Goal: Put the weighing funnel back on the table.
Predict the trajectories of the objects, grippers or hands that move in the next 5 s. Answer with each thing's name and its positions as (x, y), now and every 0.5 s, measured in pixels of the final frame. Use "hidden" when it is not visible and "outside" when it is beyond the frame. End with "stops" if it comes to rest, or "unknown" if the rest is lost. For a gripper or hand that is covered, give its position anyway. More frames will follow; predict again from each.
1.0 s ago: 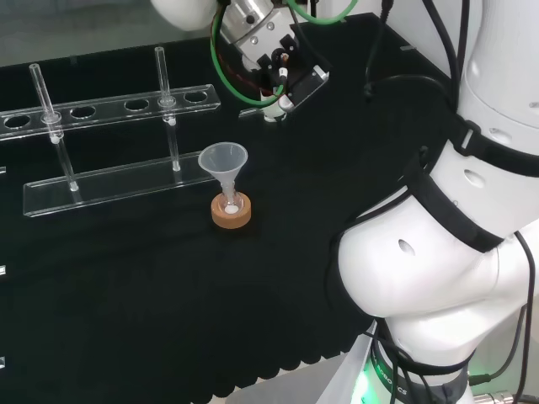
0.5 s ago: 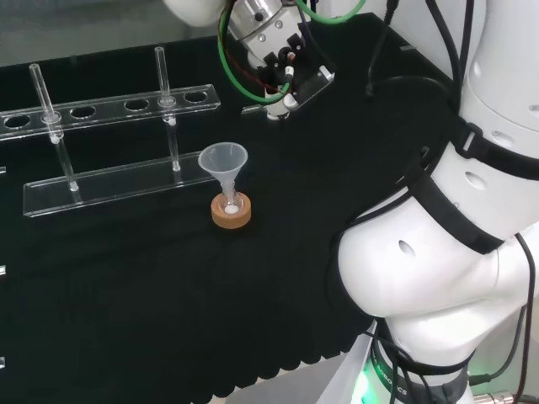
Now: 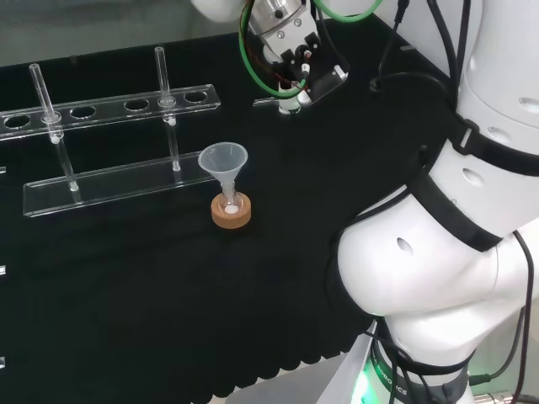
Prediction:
clear glass weighing funnel: (278, 104) (291, 104) (288, 110) (285, 116) (282, 130) (276, 141) (274, 146) stops
robot's hand: (296, 100) (309, 100) (306, 107) (299, 116) (296, 130) (289, 140) (286, 144) (285, 147) (283, 149) stops

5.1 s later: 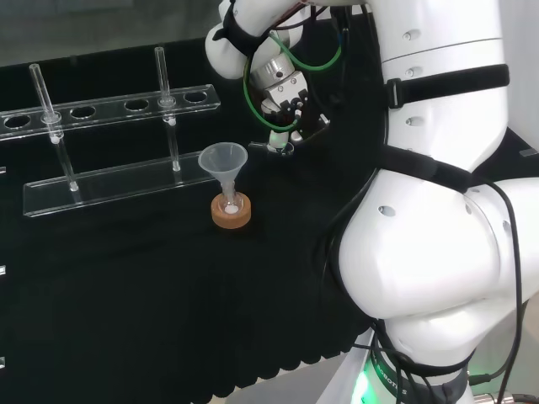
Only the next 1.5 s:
robot's hand: (279, 145) (278, 138) (282, 121) (286, 106)

